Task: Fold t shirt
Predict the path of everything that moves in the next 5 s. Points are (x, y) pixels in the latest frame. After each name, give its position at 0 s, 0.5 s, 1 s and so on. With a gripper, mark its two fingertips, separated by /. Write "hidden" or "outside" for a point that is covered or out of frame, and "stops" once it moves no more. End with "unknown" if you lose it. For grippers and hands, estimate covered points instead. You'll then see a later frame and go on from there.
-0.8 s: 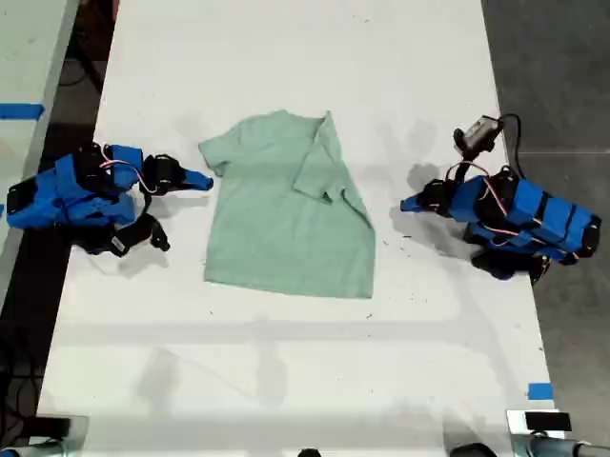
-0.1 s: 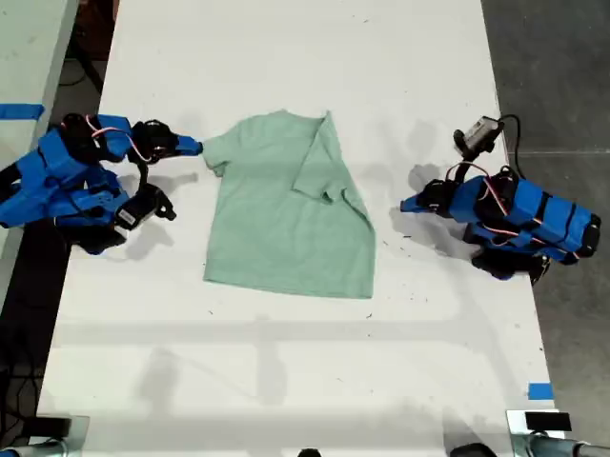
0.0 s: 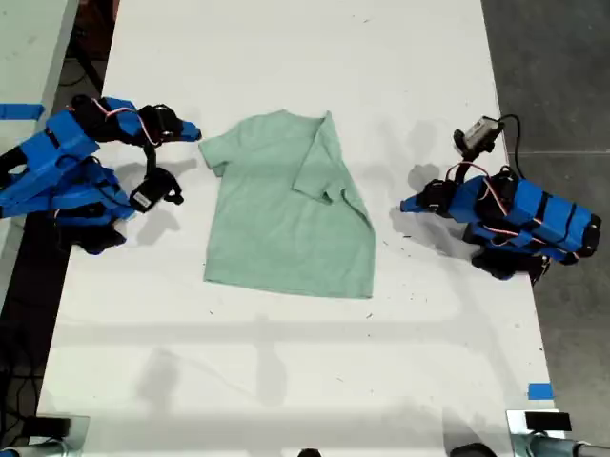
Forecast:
robot's left gripper: (203, 141)/(203, 141) (207, 135)/(222, 133) (205, 138)/(206, 137) (245, 130)/(245, 130) (290, 167)/(296, 165) (246, 137)/(246, 137) (218, 184)/(218, 183) stops

